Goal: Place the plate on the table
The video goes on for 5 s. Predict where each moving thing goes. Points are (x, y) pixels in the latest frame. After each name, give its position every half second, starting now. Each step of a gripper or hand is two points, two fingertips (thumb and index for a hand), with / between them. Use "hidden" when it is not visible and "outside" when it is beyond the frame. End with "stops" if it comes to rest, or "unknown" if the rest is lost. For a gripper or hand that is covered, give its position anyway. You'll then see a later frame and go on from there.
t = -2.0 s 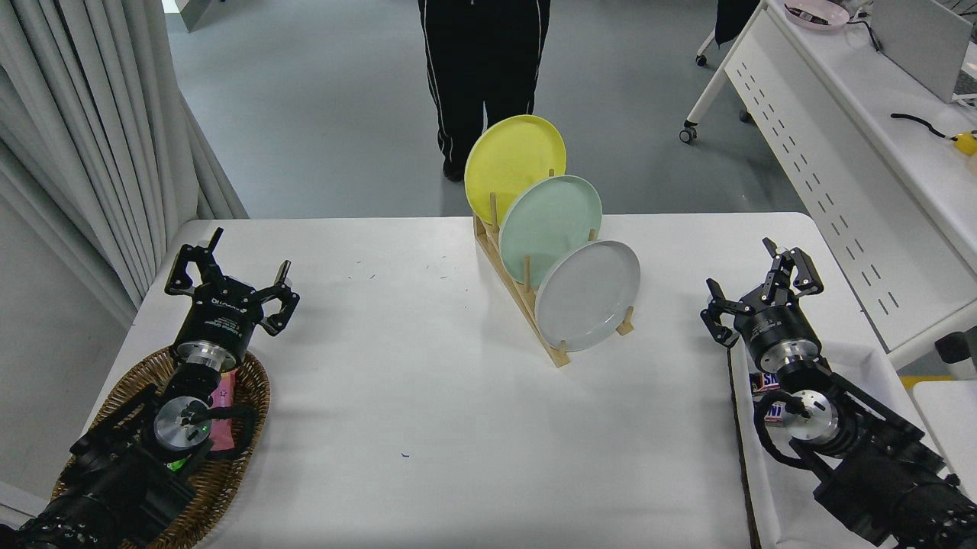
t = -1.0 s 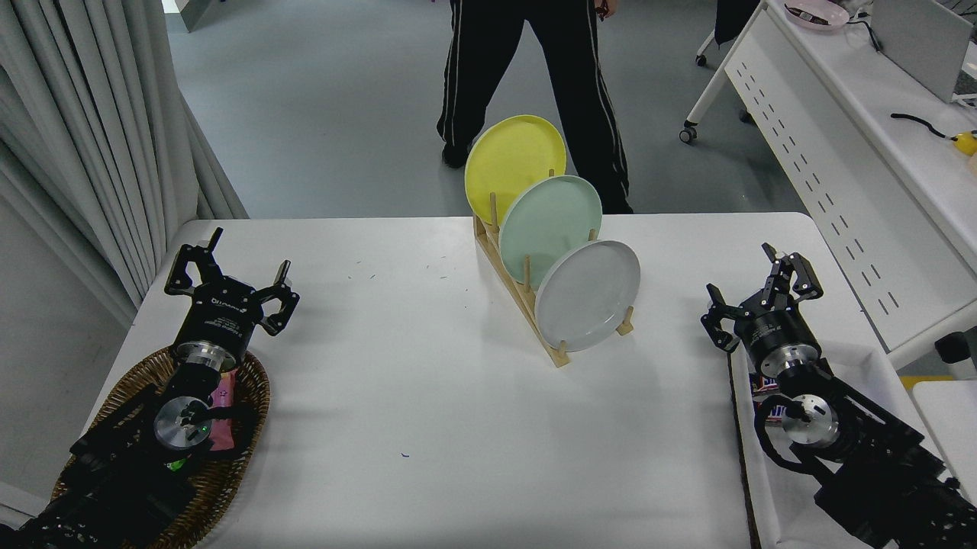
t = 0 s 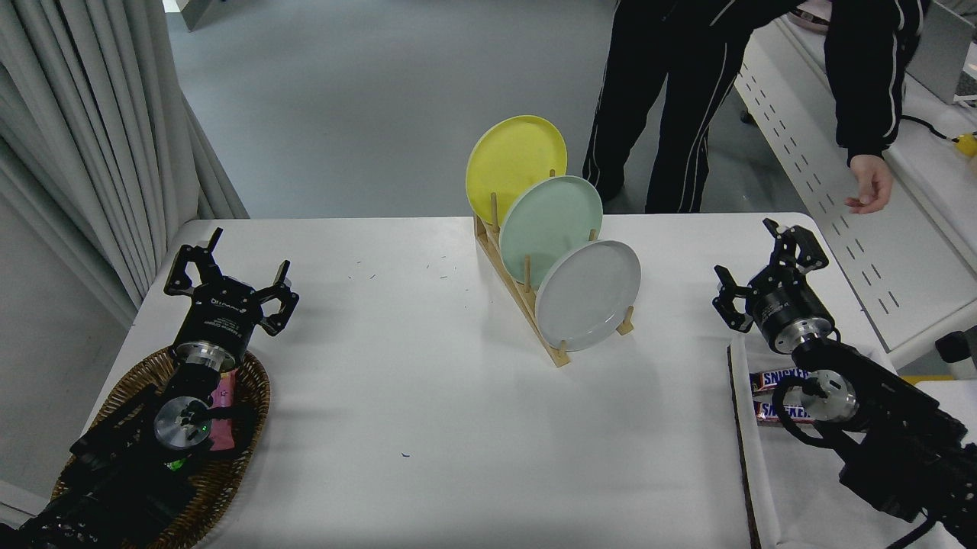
right hand: (850, 200)/(853, 212) (880, 301)/(889, 316) (878, 316)/(895, 331) outside (670, 59)/(676, 72) (646, 33)/(649, 44) (648, 9)/(651, 18) (660, 5)/(664, 12) (656, 8)/(658, 17) stops
robot's right gripper: (774, 220)/(729, 263) (767, 185)/(727, 233) (769, 169)/(736, 221) (760, 152)/(740, 208) (734, 151)/(723, 210) (672, 172)/(673, 234) (613, 197)/(627, 259) (589, 197)/(601, 258) (578, 208)/(586, 257) (576, 212)/(582, 249) (577, 215)/(582, 244)

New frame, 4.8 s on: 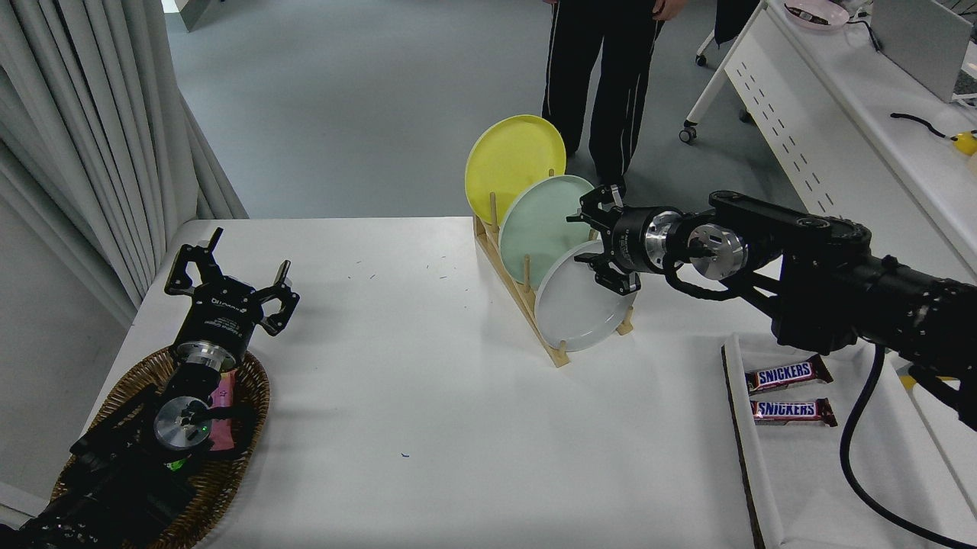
grey plate: (588, 296) (588, 296) (588, 296) (588, 296) (588, 296) (588, 296) (590, 293) (603, 254) (560, 205) (527, 227) (494, 317)
left hand: (556, 0)/(553, 5) outside (551, 2)/(547, 8) (554, 2)/(550, 9) outside outside outside (550, 2)/(545, 9) (506, 0)/(503, 7) (495, 1)/(492, 7) (519, 3)/(516, 11)
right hand: (653, 12)/(656, 21) (667, 11)/(669, 20) (659, 9)/(661, 19) (672, 10)/(674, 21) (667, 12)/(668, 21) (658, 11)/(659, 21) (660, 20)/(662, 31) (659, 25)/(661, 36) (615, 16)/(617, 25) (605, 5)/(608, 12) (636, 19)/(641, 30)
robot's right gripper: (577, 213)/(582, 245) (577, 217)/(582, 244) (578, 222)/(582, 244) (580, 228)/(582, 243) (581, 232)/(583, 243) (585, 235)/(586, 241) (590, 233)/(590, 233) (611, 173)/(611, 173) (579, 117)/(579, 117) (563, 152)/(563, 152) (546, 260)/(546, 260)

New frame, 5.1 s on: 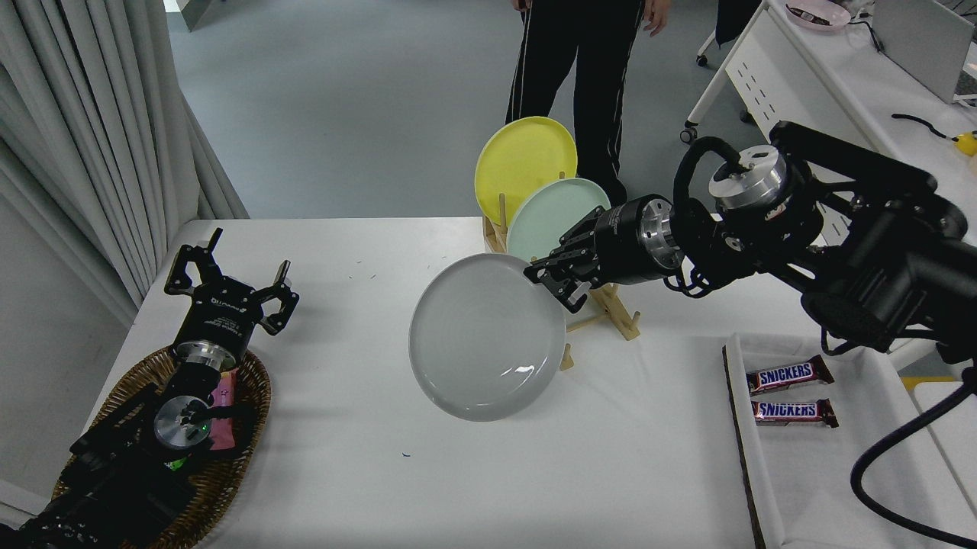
grey plate: (487, 337) (477, 372) (482, 405) (490, 452) (488, 475) (494, 482) (516, 476) stops
left hand: (525, 3)/(522, 12) (564, 12)/(557, 21) (560, 19)/(554, 29) (523, 21)/(516, 32) (502, 17)/(495, 28) (503, 17)/(494, 28) (521, 21)/(511, 32) (524, 20)/(516, 31) (520, 21)/(510, 31) outside outside
right hand: (644, 23)/(649, 35) (674, 22)/(675, 32) (676, 23)/(677, 33) (634, 28)/(635, 37) (614, 31)/(614, 40) (617, 30)/(619, 41) (632, 24)/(634, 34) (635, 23)/(635, 34) (633, 26)/(635, 36) (624, 12)/(622, 21) outside
robot's right gripper: (538, 273)/(538, 273) (532, 330)/(532, 330) (533, 360)/(533, 360) (546, 412)/(546, 412) (536, 438)/(536, 438) (548, 440)/(548, 440) (566, 435)/(566, 435) (588, 413)/(553, 453) (576, 402)/(540, 440) (492, 307)/(461, 359) (512, 135)/(471, 202)

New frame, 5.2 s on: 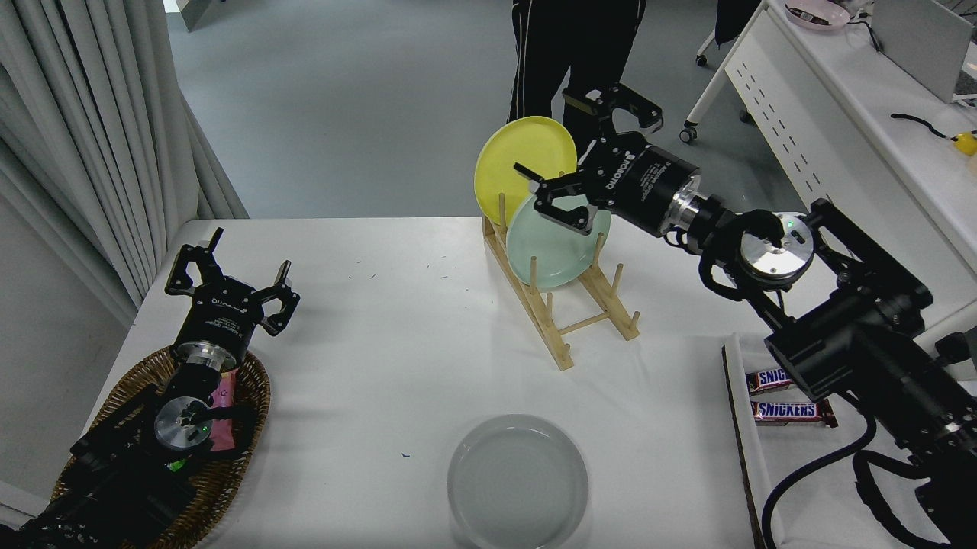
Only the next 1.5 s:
robot's right gripper: (589, 95)/(541, 157) (693, 151)/(642, 201) (755, 178)/(693, 216) (780, 213)/(716, 243)

